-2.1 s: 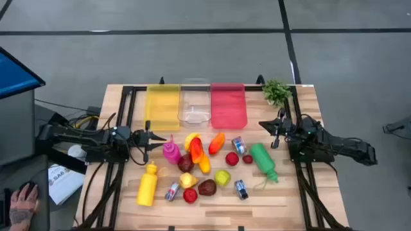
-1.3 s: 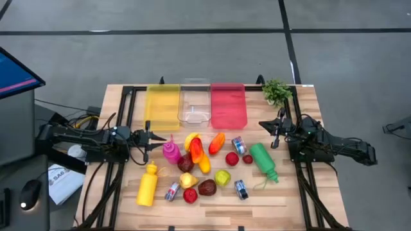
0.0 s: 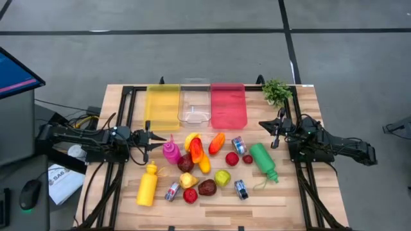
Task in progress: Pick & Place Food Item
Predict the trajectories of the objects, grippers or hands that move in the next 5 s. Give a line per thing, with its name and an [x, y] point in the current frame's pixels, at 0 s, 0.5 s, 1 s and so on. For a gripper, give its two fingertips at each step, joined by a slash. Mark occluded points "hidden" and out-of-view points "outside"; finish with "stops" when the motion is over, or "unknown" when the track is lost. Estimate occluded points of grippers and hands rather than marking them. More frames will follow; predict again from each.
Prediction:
robot's left gripper: [167, 141]/[167, 144] [167, 141]/[167, 144] [160, 117]/[161, 119] [140, 103]/[141, 105] [140, 103]/[141, 105] [155, 110]/[155, 111] [176, 119]/[176, 119] [173, 137]/[173, 137] [169, 141]/[169, 141] [169, 139]/[170, 143] [168, 135]/[171, 147]

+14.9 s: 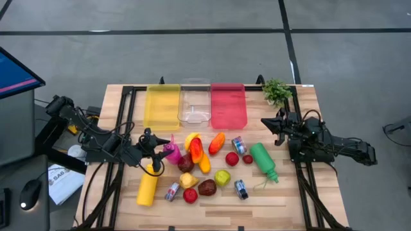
pink bottle: [172, 151] [172, 152] [172, 153] [171, 155] [172, 142] [173, 127] [175, 111] [180, 97] [181, 84] [168, 81] [159, 92]
robot's left gripper: [171, 142]/[173, 150] [171, 143]/[173, 149] [171, 144]/[173, 148] [172, 147]/[173, 150] [173, 150]/[174, 152] [172, 132]/[173, 134] [168, 103]/[169, 105] [176, 89]/[177, 91] [176, 74]/[178, 76] [163, 69]/[165, 70] [154, 74]/[156, 74]
robot's right gripper: [261, 120]/[261, 119] [261, 120]/[261, 119] [261, 120]/[261, 119] [261, 120]/[261, 119] [261, 120]/[261, 119] [261, 119]/[261, 119] [262, 118]/[262, 118] [263, 118]/[263, 117] [266, 112]/[266, 111] [268, 106]/[268, 106] [270, 105]/[270, 105]

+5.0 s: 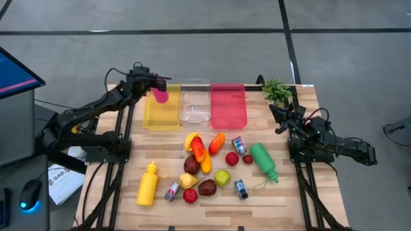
robot's left gripper: [154, 74]/[156, 74] [151, 74]/[154, 74] [151, 73]/[154, 73] [151, 75]/[154, 75] [150, 75]/[157, 75] [147, 61]/[160, 62] [158, 60]/[167, 65] [172, 72]/[176, 78] [180, 85]/[182, 92] [183, 93]/[184, 100] [184, 92]/[187, 103]

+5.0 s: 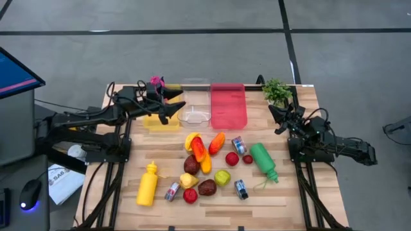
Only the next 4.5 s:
robot's left gripper: [184, 92]/[187, 103] [194, 98]/[195, 113] [195, 95]/[192, 110] [196, 96]/[192, 115] [219, 106]/[223, 124] [222, 117]/[232, 130] [218, 127]/[229, 135] [222, 140]/[233, 144] [221, 134]/[231, 137] [203, 136]/[215, 137]
robot's right gripper: [269, 106]/[269, 105] [269, 105]/[269, 105] [269, 106]/[269, 105] [268, 107]/[268, 106] [268, 107]/[268, 106] [267, 107]/[267, 107] [266, 109]/[266, 109] [264, 111]/[264, 111] stops

